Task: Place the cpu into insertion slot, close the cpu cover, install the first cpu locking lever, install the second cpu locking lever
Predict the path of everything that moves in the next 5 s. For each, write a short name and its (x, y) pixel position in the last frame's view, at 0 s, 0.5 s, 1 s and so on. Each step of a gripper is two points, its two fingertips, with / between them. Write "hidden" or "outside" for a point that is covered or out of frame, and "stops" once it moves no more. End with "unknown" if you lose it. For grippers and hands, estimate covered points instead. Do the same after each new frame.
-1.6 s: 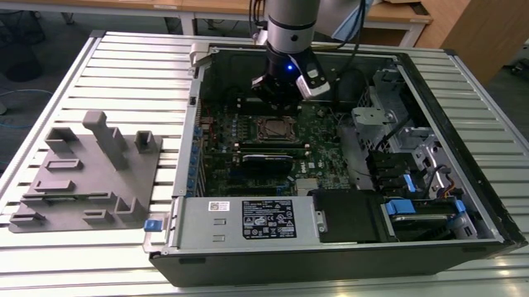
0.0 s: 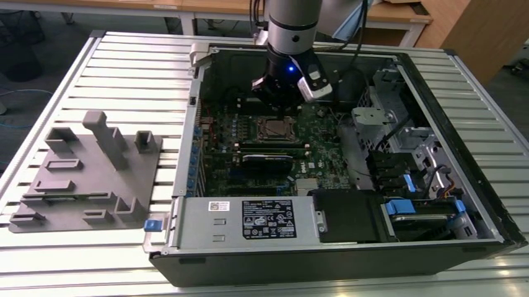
gripper: (280, 122)/(280, 122) (281, 121)/(280, 121) (281, 120)/(280, 120) (281, 120)/(280, 120) (281, 121)/(280, 121) (281, 123)/(281, 123) (281, 127)/(281, 127) (282, 130)/(282, 130) (282, 132)/(282, 132) stops

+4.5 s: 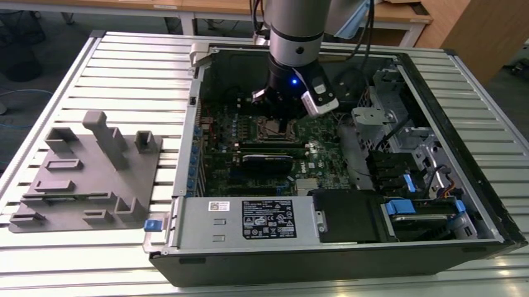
gripper: (282, 135)/(282, 135) (282, 135)/(282, 135) (282, 135)/(282, 135) (282, 135)/(282, 135) (280, 135)/(279, 135) (276, 136)/(276, 136) (274, 136)/(273, 136) stops

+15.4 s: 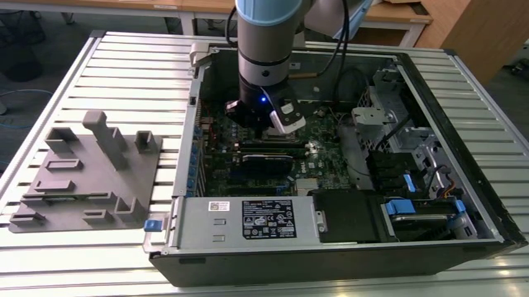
gripper: (260, 140)/(260, 140) (260, 139)/(260, 139) (260, 139)/(260, 139) (260, 139)/(260, 139) (260, 139)/(260, 139) (260, 136)/(260, 136) (260, 134)/(260, 134) (261, 131)/(260, 131) stops

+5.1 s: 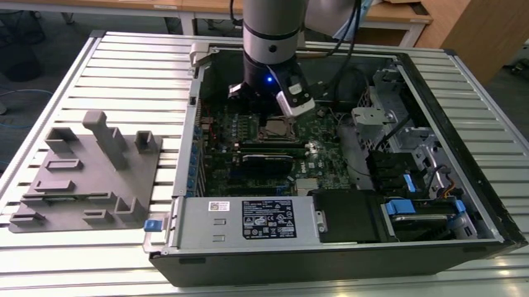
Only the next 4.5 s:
gripper: (264, 129)/(263, 129) (267, 129)/(267, 129) (271, 129)/(271, 129) (274, 129)/(274, 129) (274, 131)/(274, 131) (274, 135)/(274, 135) (274, 137)/(274, 137) (271, 139)/(271, 139) (268, 141)/(268, 141) (265, 144)/(265, 144)

